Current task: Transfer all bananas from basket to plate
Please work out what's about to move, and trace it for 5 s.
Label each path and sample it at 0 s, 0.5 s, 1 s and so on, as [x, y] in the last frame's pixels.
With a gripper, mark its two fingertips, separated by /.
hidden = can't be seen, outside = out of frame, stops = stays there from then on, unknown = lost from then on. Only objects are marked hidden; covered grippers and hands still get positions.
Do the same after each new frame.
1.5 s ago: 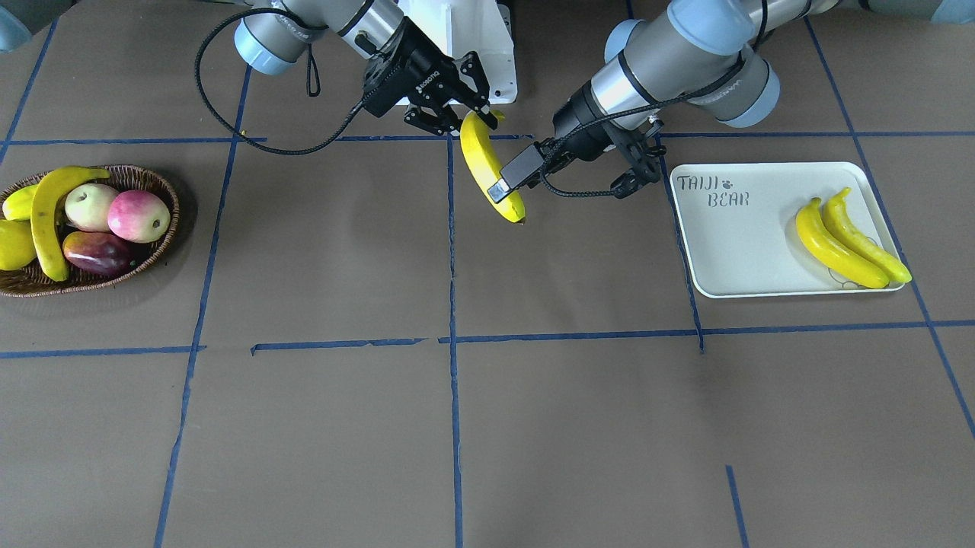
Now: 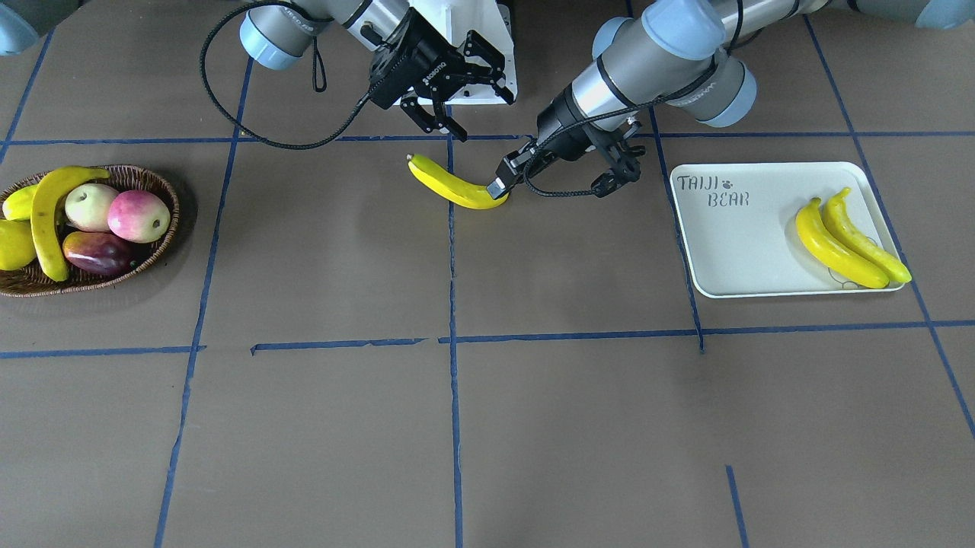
yellow banana: [452, 186] [456, 175] [459, 164] [461, 160] [465, 167] [468, 174] [488, 177] [533, 176] [658, 203] [774, 234] [780, 244]
robot's left gripper: [493, 193]/[488, 195] [497, 198]/[497, 198] [500, 197]/[496, 199] [522, 184]/[487, 203] [499, 162]/[459, 180] [480, 160]/[440, 173] [468, 171]/[448, 179] [508, 162]/[489, 168] [670, 211]/[648, 217] [790, 258]/[769, 264] [803, 273]/[783, 278]
robot's right gripper: [510, 104]/[471, 136] [506, 105]/[462, 140] [491, 113]/[445, 145] [456, 124]/[409, 153] [383, 150]/[337, 178] [341, 157]/[295, 184] [340, 157]/[294, 184] [338, 158]/[292, 185] [296, 184]/[248, 208] [216, 206]/[162, 230] [136, 209]/[79, 233]

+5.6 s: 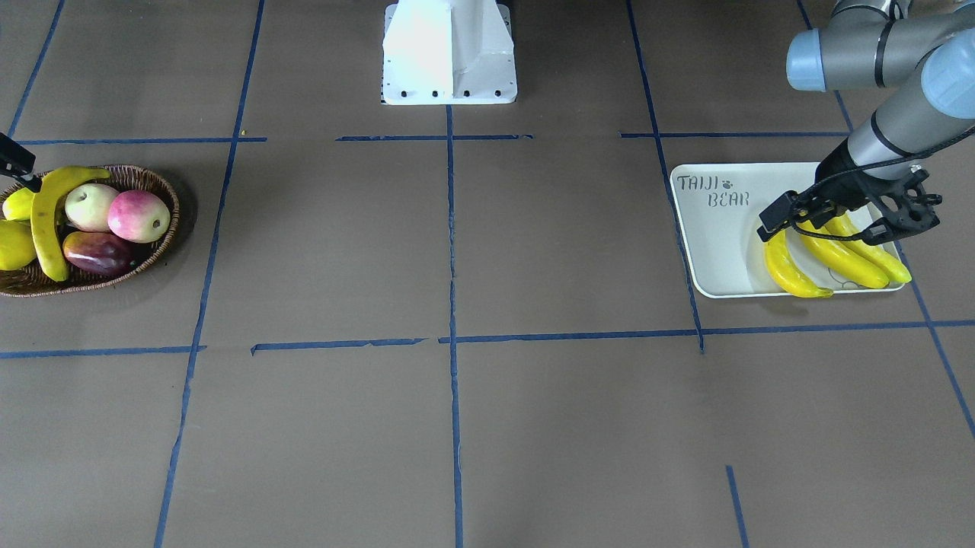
yellow banana: [50, 216] [50, 216] [50, 216] [50, 216] [54, 214] [59, 212] [56, 199] [117, 201] [235, 215] [354, 230] [418, 214]
robot's left gripper: [810, 227]/[762, 238] [809, 221]/[760, 233] [809, 220]/[760, 232] [807, 219]/[759, 229] [807, 218]/[758, 229] [807, 218]/[758, 229] [805, 216]/[756, 227] [756, 212]/[709, 225] [670, 198]/[624, 212] [599, 179]/[552, 193] [552, 178]/[505, 194]
robot's right gripper: [41, 189]/outside [58, 194]/[13, 191] [64, 196]/[22, 191] [68, 196]/[31, 191] [71, 196]/[40, 193] [76, 193]/[50, 193] [70, 179]/[44, 180] [100, 180]/[75, 185] [225, 194]/[199, 205] [353, 199]/[327, 212] [453, 187]/[427, 200]

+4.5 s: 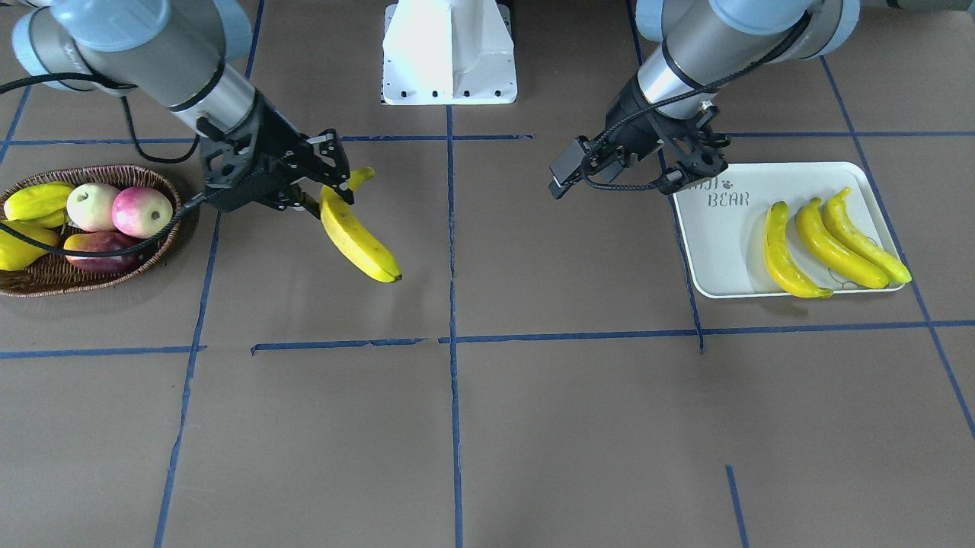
yellow banana: [353, 230] [418, 214] [480, 199] [487, 184] [489, 182] [491, 180] [506, 183] [544, 192] [582, 201] [627, 211] [687, 226]
robot's left gripper: [599, 179]/[552, 193] [552, 178]/[505, 194] [545, 188]/[500, 207] [538, 191]/[493, 210] [524, 193]/[483, 210] [507, 201]/[488, 209] [507, 203]/[490, 209] [512, 205]/[496, 212] [559, 219]/[543, 226] [659, 240]/[643, 247] [737, 248]/[720, 252]
robot's right gripper: [353, 199]/[326, 212] [453, 187]/[426, 200] [476, 169]/[449, 180] [487, 151]/[460, 161] [491, 147]/[464, 157] [492, 146]/[465, 156] [497, 140]/[461, 154] [497, 124]/[442, 147] [432, 141]/[376, 160] [348, 175]/[292, 193] [249, 190]/[193, 211]

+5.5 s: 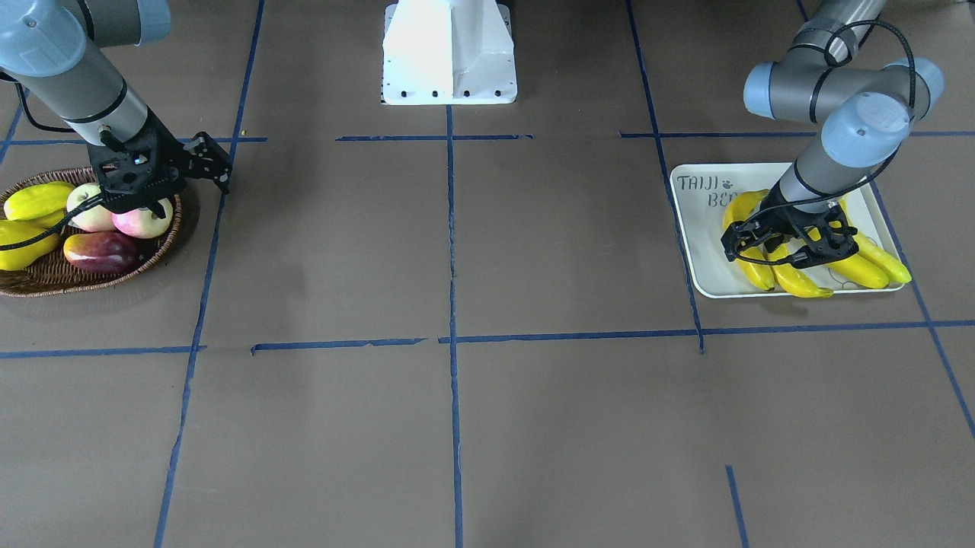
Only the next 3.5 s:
robot's left gripper: [763, 250]/[730, 257] [838, 243]/[787, 245] outside/[924, 212] outside outside outside stops
robot's right gripper: [225, 191]/[167, 213] [160, 197]/[98, 220] [19, 182]/outside outside outside outside stops

